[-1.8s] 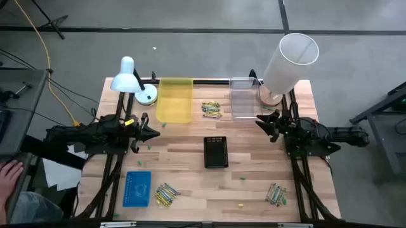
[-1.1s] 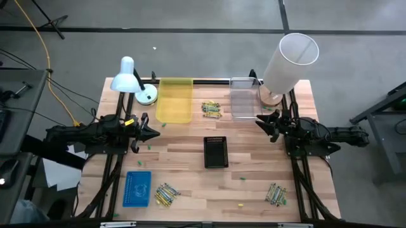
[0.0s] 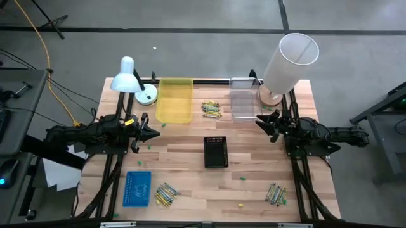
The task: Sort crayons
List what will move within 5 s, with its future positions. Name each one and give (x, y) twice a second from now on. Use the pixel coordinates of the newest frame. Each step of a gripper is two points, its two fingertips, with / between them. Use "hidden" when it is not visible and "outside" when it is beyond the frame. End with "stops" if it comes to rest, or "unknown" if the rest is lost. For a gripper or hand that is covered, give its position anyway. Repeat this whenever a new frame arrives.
robot's left gripper: (160, 134)/(160, 134) (160, 134)/(160, 134) (160, 134)/(160, 134) (160, 134)/(160, 134) (160, 134)/(160, 134) (160, 134)/(160, 134) (160, 134)/(160, 134) (160, 133)/(160, 133) (161, 126)/(161, 126) stops
robot's right gripper: (256, 122)/(256, 117) (256, 122)/(256, 117) (256, 122)/(256, 117) (256, 122)/(256, 117) (256, 122)/(256, 117) (256, 120)/(257, 115) (257, 119)/(258, 114) (257, 116)/(259, 112) (257, 117)/(259, 112) (260, 123)/(259, 116) (244, 147)/(244, 139)

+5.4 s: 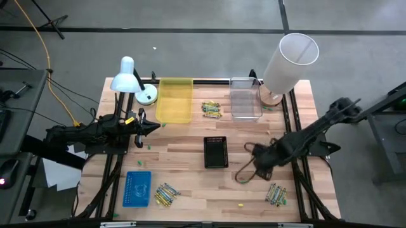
robot's right gripper: (264, 167)/(267, 160) (281, 186)/(286, 178) (274, 191)/(275, 190) (274, 189)/(274, 189) (270, 186)/(270, 186) (268, 187)/(268, 187) (263, 187)/(269, 184) (263, 184)/(269, 182) (262, 186)/(267, 184) stops

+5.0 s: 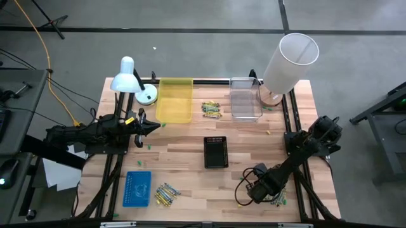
robot's left gripper: (161, 125)/(161, 125) (161, 125)/(161, 125) (160, 125)/(160, 125) (157, 120)/(157, 120) (171, 123)/(171, 123) (181, 131)/(181, 131) (170, 140)/(170, 140) (169, 144)/(169, 144) (170, 145)/(170, 145) (177, 139)/(177, 139) (186, 151)/(185, 154)
robot's right gripper: (262, 188)/(268, 186) (264, 185)/(264, 185) (251, 161)/(251, 161) (216, 135)/(216, 135) (196, 121)/(196, 121) (188, 108)/(188, 108) (180, 103)/(180, 103) (179, 107)/(182, 104) (197, 115)/(200, 107) (220, 134)/(222, 126) (218, 136)/(219, 126)

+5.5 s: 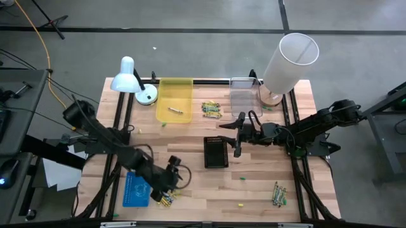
robot's left gripper: (183, 180)/(179, 187) (183, 187)/(179, 193) (183, 190)/(180, 196) (180, 185)/(178, 191) (178, 183)/(177, 186) (179, 171)/(179, 171) (198, 151)/(198, 151) (194, 140)/(194, 140) (201, 128)/(201, 128) (234, 108)/(234, 108) (243, 100)/(243, 101)
robot's right gripper: (218, 136)/(219, 127) (218, 136)/(219, 127) (218, 136)/(219, 127) (218, 136)/(219, 127) (217, 137)/(219, 128) (217, 137)/(219, 128) (217, 137)/(219, 128) (217, 138)/(219, 129) (219, 134)/(220, 124) (224, 141)/(225, 130) (227, 145)/(228, 134)

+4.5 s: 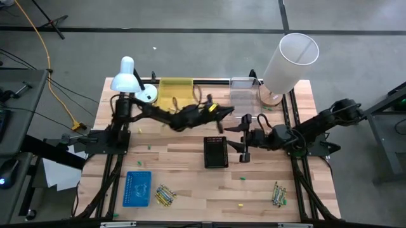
robot's left gripper: (234, 108)/(234, 108) (243, 100)/(243, 101) (239, 98)/(242, 104) (212, 115)/(214, 123) (187, 132)/(188, 141) stops

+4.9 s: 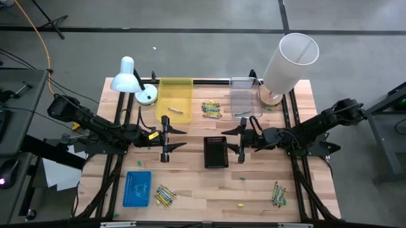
robot's left gripper: (187, 134)/(187, 143) (187, 138)/(187, 147) (188, 131)/(189, 141) (177, 140)/(176, 150) (171, 133)/(171, 143) (171, 134)/(171, 144) (171, 134)/(171, 144) (171, 134)/(171, 144) (171, 134)/(171, 144) (170, 136)/(170, 145) (168, 135)/(169, 145)
robot's right gripper: (220, 143)/(221, 134) (220, 142)/(221, 133) (212, 110)/(217, 104) (206, 114)/(210, 108) (207, 118)/(210, 112) (206, 117)/(211, 112) (206, 121)/(210, 116) (207, 123)/(210, 118) (207, 122)/(207, 122) (200, 121)/(200, 121) (211, 117)/(211, 117)

